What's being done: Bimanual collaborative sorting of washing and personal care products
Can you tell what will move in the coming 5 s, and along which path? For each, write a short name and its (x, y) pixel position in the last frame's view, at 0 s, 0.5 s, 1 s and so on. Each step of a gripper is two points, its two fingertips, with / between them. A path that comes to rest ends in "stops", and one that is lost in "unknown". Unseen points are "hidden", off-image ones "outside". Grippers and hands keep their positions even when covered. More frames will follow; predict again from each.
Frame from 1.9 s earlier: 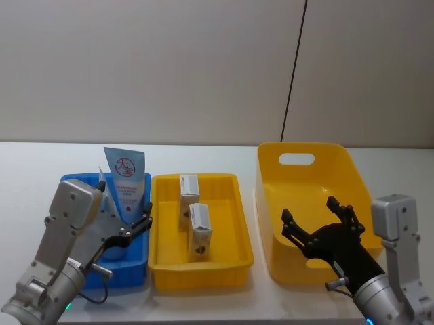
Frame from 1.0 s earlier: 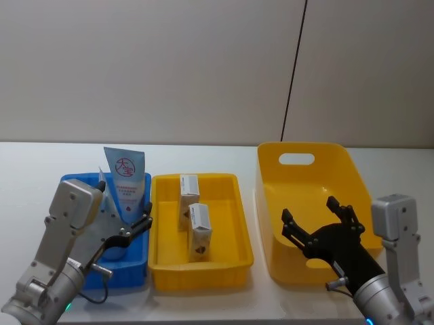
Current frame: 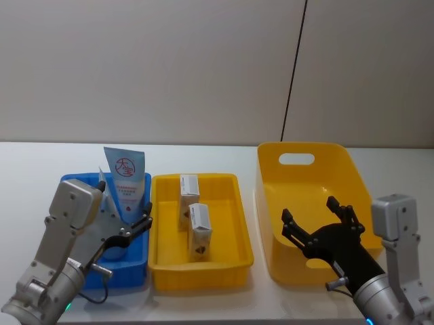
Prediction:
robot's right gripper: (284, 212)/(328, 199) (284, 212)/(328, 199) (268, 207)/(311, 195) (232, 197)/(273, 186) (202, 200)/(242, 186) (186, 213)/(224, 198) (183, 224)/(220, 209) (181, 233)/(218, 218) (180, 236)/(217, 222) (187, 234)/(210, 225) (195, 232)/(203, 228)

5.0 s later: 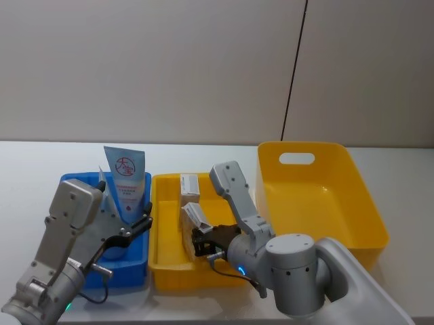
white soap box: (196, 232) (196, 232) (193, 226) (190, 200) (208, 162) (265, 149) (324, 164) (325, 167) (321, 180) (320, 197) (318, 215)
robot's left gripper: (105, 184)/(149, 206) (105, 184)/(149, 206) (105, 184)/(149, 206) (105, 184)/(149, 206) (105, 184)/(149, 206) (105, 184)/(149, 206) (105, 184)/(149, 206) (105, 184)/(149, 206) (105, 184)/(149, 206) (105, 184)/(149, 206) (96, 187)/(140, 206)
robot's right gripper: (195, 232)/(203, 228) (195, 232)/(203, 228) (193, 229)/(201, 226) (187, 202)/(196, 198) (208, 160)/(217, 156) (269, 147)/(279, 144) (329, 162)/(339, 160) (329, 167)/(338, 165) (313, 159)/(322, 158) (300, 158)/(325, 154) (292, 159)/(332, 152)

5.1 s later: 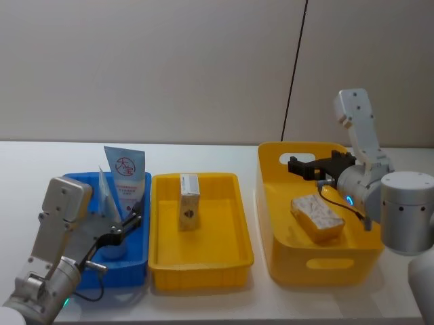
light blue facial cleanser tube: (110, 218) (110, 218) (110, 218) (109, 218) (103, 216) (100, 216) (99, 216) (100, 203) (100, 172) (111, 132) (142, 100)
robot's left gripper: (94, 189)/(137, 206) (86, 196)/(128, 209) (83, 194)/(124, 206) (83, 193)/(122, 205) (91, 194)/(113, 201) (96, 197)/(107, 200) (96, 197)/(106, 200) (101, 183)/(110, 187) (99, 151)/(109, 156) (109, 108)/(119, 114) (146, 73)/(156, 80)
robot's right gripper: (292, 159)/(331, 152) (292, 159)/(331, 152) (292, 159)/(331, 152) (292, 159)/(331, 152) (292, 159)/(331, 152) (292, 159)/(331, 152) (292, 159)/(331, 152) (292, 159)/(331, 152) (292, 159)/(331, 152) (287, 155)/(326, 146) (266, 143)/(303, 128)

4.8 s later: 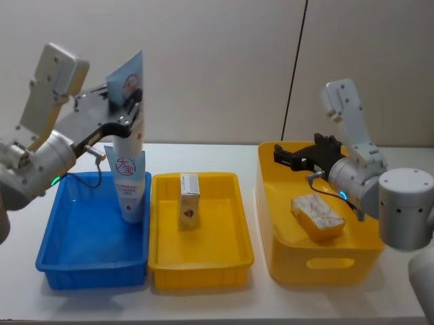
light blue facial cleanser tube: (127, 108) (165, 87) (185, 82) (197, 82) (196, 89) (190, 95) (185, 98) (181, 100) stops
robot's left gripper: (129, 85)/(140, 91) (166, 64)/(176, 72) (192, 59)/(202, 67) (201, 61)/(211, 69) (201, 67)/(211, 74) (197, 72)/(206, 79) (192, 74)/(201, 81) (190, 75)/(200, 82) (190, 76)/(200, 83) (190, 76)/(200, 83) (184, 70)/(210, 88)
robot's right gripper: (276, 147)/(314, 135) (251, 137)/(287, 119) (232, 143)/(266, 121) (202, 150)/(233, 122) (169, 144)/(198, 111) (155, 132)/(184, 97) (151, 124)/(175, 97) (154, 118)/(168, 101) (154, 117)/(167, 102) (153, 117)/(166, 102) (155, 115)/(164, 106)

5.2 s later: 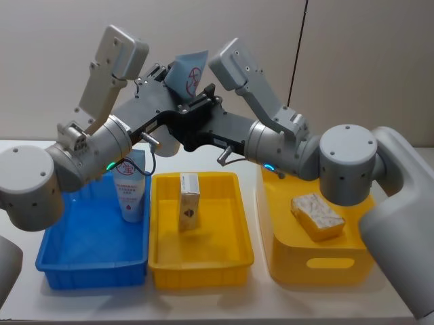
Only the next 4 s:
light blue facial cleanser tube: (179, 102) (193, 100) (223, 99) (271, 106) (319, 128) (324, 133) (317, 133) (296, 148) (275, 173)
robot's right gripper: (159, 114)/(166, 106) (182, 110)/(187, 104) (223, 104)/(229, 99) (268, 112)/(274, 108) (323, 140)/(329, 137) (332, 147)/(338, 144) (311, 138)/(316, 135) (300, 139)/(313, 131) (291, 143)/(319, 126)

